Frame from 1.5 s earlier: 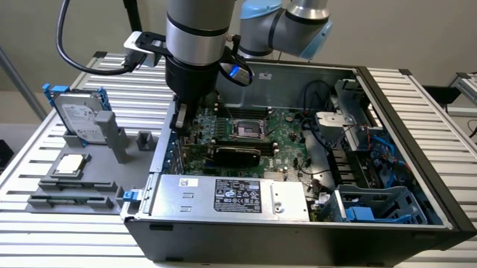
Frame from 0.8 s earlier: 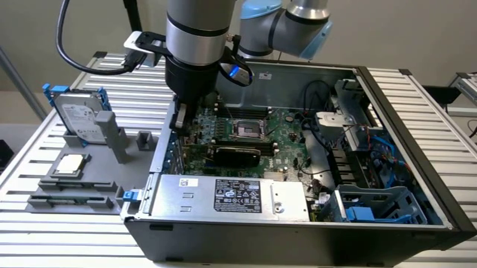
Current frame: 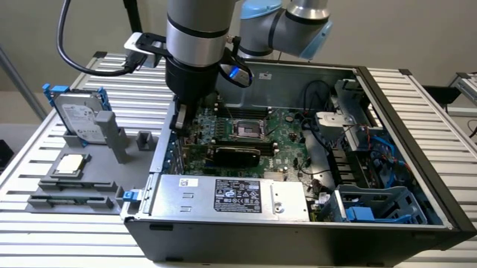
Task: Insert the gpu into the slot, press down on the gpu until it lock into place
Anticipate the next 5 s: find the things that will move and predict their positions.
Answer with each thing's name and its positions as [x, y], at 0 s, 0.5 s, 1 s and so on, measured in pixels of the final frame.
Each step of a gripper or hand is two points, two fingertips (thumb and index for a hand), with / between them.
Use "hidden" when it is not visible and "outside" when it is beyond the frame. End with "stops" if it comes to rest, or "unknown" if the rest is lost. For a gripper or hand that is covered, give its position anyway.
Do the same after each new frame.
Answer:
gripper: [190, 133]/[190, 133] [190, 133]/[190, 134] [193, 132]/[193, 132] [198, 131]/[198, 131] [201, 131]/[201, 131] [205, 131]/[205, 131] [210, 132]/[210, 132] [217, 133]/[216, 133] [223, 133]/[223, 133] [233, 133]/[233, 133] [233, 132]/[233, 133]

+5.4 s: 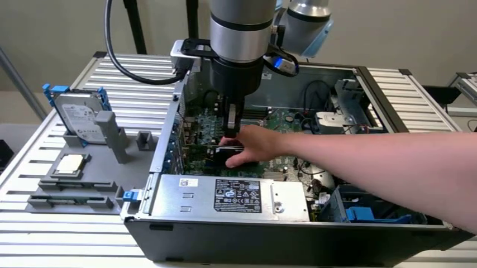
graphics card: [224, 156] [224, 155] [224, 150] [225, 137] [454, 57] hidden hidden hidden hidden [280, 147] [274, 143]
human right hand: [227, 164]/[221, 143] [221, 162]/[219, 143] [221, 157]/[222, 138] [224, 146]/[227, 127] outside outside outside outside outside [291, 144]/[286, 125] [282, 130]/[287, 124]

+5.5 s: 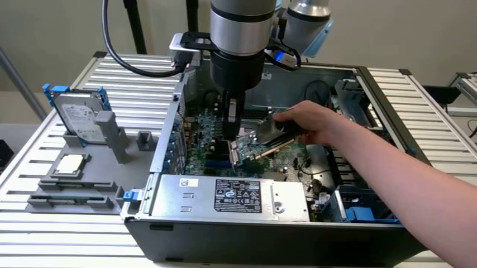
graphics card: [267, 139] [266, 137] [267, 132] [270, 119] [272, 116] [271, 119] [267, 120] [261, 108] [261, 95] [267, 88] [267, 93]
human right hand: [274, 117]/[287, 124] [275, 114]/[287, 121] [277, 109]/[288, 120] [284, 99]/[291, 126] [288, 92]/[291, 130] [290, 90]/[285, 131] [292, 95]/[271, 132] [289, 93]/[257, 125] [290, 88]/[248, 110] [286, 84]/[250, 100] [271, 91]/[249, 110]
gripper: [234, 122]/[233, 135] [234, 122]/[233, 135] [234, 120]/[233, 132] [234, 115]/[233, 127] [235, 114]/[234, 126] [242, 108]/[237, 119] [252, 99]/[242, 108] [262, 90]/[247, 96] [271, 81]/[254, 83] [278, 74]/[260, 74] [279, 73]/[260, 72]

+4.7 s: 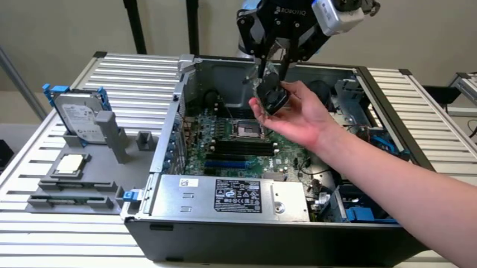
graphics card: [268, 88] [265, 95] [261, 99] [262, 96] [263, 93] [264, 90] [265, 89] [267, 88] stops
human right hand: [282, 83]/[252, 100] [267, 93]/[249, 112] [259, 99]/[248, 118] [260, 97]/[250, 112] [262, 94]/[251, 105] [263, 92]/[253, 98] [265, 89]/[254, 97] [266, 87]/[255, 96] [268, 85]/[256, 94] stops

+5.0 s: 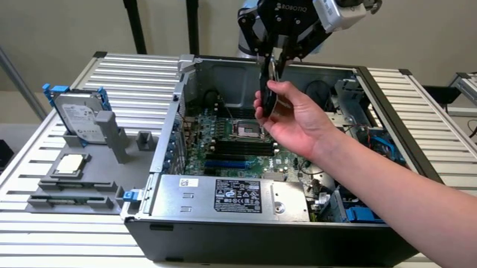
graphics card: [269, 86] [270, 85] [270, 85] [270, 84] [271, 78] [271, 76] [268, 84] [265, 94] [264, 100] stops
gripper: [276, 72]/[264, 71] [275, 71]/[265, 70] [275, 70]/[265, 70] [275, 70]/[265, 70] [276, 64]/[266, 63] [277, 60]/[267, 59] [274, 69]/[264, 68] [270, 86]/[260, 86] stops

